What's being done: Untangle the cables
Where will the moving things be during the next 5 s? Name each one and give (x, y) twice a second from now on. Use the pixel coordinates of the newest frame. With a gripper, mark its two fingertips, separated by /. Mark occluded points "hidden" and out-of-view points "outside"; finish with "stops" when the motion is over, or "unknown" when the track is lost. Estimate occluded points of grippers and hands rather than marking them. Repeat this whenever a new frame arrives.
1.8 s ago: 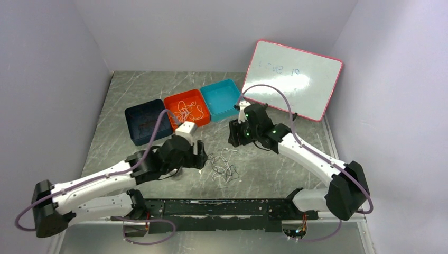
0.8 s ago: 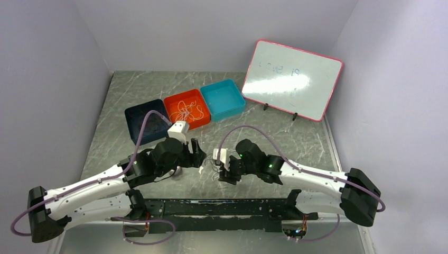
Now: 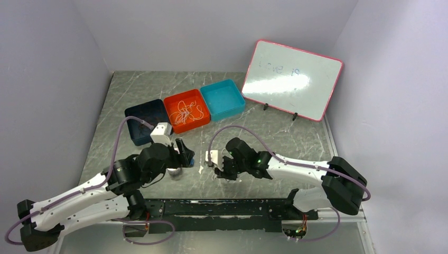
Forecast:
white cable: (224, 165) (223, 162) (218, 147) (218, 137) (215, 135) (213, 134) (212, 134) (220, 127) (255, 131) (233, 130) (221, 152)
black cable: (224, 169) (223, 167) (218, 154) (223, 147) (224, 146) (221, 146) (217, 145) (216, 140) (262, 146) (230, 143) (221, 160)
robot's left gripper: (178, 151)/(193, 152) (178, 149)/(193, 150) (185, 135)/(200, 142) (198, 129)/(214, 139) (203, 127)/(218, 138) (207, 135)/(217, 141) (210, 145)/(215, 147) (209, 153)/(213, 155) (206, 157)/(210, 159) (204, 149)/(212, 154) (199, 147)/(209, 151)
robot's right gripper: (217, 177)/(217, 175) (215, 165)/(215, 165) (213, 136)/(214, 135) (217, 124)/(217, 124) (211, 125)/(211, 125) (209, 126)/(209, 126) (214, 118)/(214, 118) (229, 108)/(229, 107) (254, 95)/(254, 95) (249, 110)/(249, 110) (227, 135)/(227, 134)

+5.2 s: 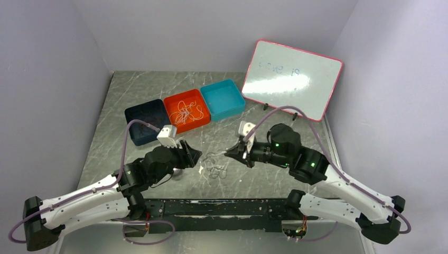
white cable: (215, 163) (223, 174) (223, 174) (223, 174) (226, 170) (241, 147) (270, 116) (315, 100) (386, 96) (355, 97) (276, 106)
black cable: (216, 168) (225, 175) (225, 175) (225, 175) (225, 173) (229, 162) (237, 149) (244, 150) (240, 160) (235, 166) (235, 166)
robot's left gripper: (190, 151)/(201, 151) (190, 159)/(204, 159) (203, 162)/(215, 164) (208, 169)/(216, 171) (213, 170)/(213, 170) (211, 170)/(212, 170) (215, 168)/(215, 168) (218, 167)/(218, 167) (219, 166)/(219, 166) (219, 167)/(224, 168) (207, 150)/(221, 154)
robot's right gripper: (225, 153)/(225, 152) (230, 162)/(230, 162) (233, 159)/(233, 159) (233, 159)/(233, 158) (234, 154)/(234, 154) (257, 110)/(257, 110) (304, 74)/(305, 74) (356, 59)/(356, 59) outside (377, 56)/(378, 56) (293, 87)/(293, 87)

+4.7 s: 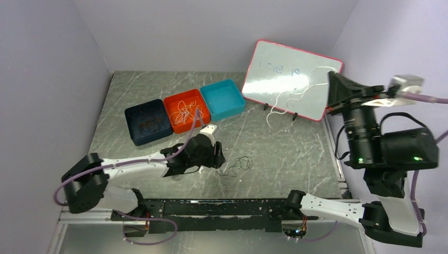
white cable: (297, 95) (258, 117) (241, 131) (232, 126) (228, 124) (229, 129) (220, 129) (197, 109) (181, 90) (180, 90) (187, 103)
robot's left gripper: (216, 157)/(225, 160) (202, 144)/(217, 150) (201, 116)/(215, 131) (218, 117)/(230, 134) (227, 119)/(233, 128) (233, 125)/(233, 125) (221, 123)/(221, 123) (190, 107)/(190, 107) (173, 83)/(174, 83) (179, 84)/(179, 84) (185, 101)/(185, 101)
robot's right gripper: (331, 70)/(332, 70) (267, 96)/(268, 96) (241, 104)/(242, 104) (231, 103)/(231, 103) (229, 103)/(229, 102) (230, 103)/(230, 103) (235, 108)/(242, 105) (240, 115)/(247, 112) (234, 132)/(240, 128) (231, 141)/(238, 138) (223, 150)/(230, 146)

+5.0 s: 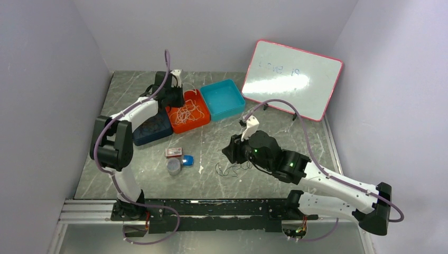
robot's left gripper: (185, 103)/(185, 103) (184, 114)/(186, 114) (176, 107)/(189, 109) (166, 104)/(181, 106) (157, 111)/(177, 113) (151, 112)/(171, 114) (149, 117)/(169, 118) stops
robot's right gripper: (223, 150)/(230, 147) (222, 150)/(229, 147) (223, 150)/(232, 146) (225, 155)/(236, 151) (226, 160)/(236, 161) (225, 162)/(235, 166) (228, 165)/(232, 166) (232, 155)/(234, 156) (232, 147)/(240, 148) (229, 160)/(239, 162) (230, 165)/(235, 166)

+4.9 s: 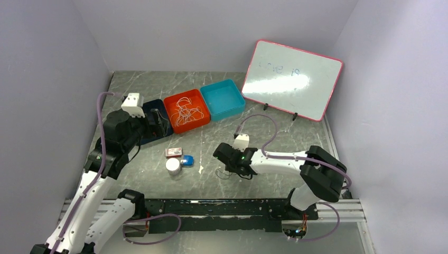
black cable: (228, 171) (227, 166) (224, 146) (225, 115) (223, 104) stops
robot's left gripper: (147, 120)/(168, 121) (148, 121)/(169, 122) (148, 121)/(169, 122) (149, 121)/(169, 123) (147, 124)/(167, 125) (145, 123)/(166, 124) (149, 124)/(169, 126) (149, 124)/(169, 126) (145, 124)/(166, 124) (140, 128)/(161, 126) (137, 131)/(157, 127)
robot's right gripper: (230, 165)/(235, 166) (232, 161)/(233, 161) (229, 132)/(229, 132) (234, 110)/(234, 110) (226, 96)/(226, 96) (222, 98)/(222, 98) (219, 97)/(223, 97) (222, 91)/(231, 92) (240, 96)/(256, 97) (261, 122)/(282, 126) (262, 133)/(282, 134)

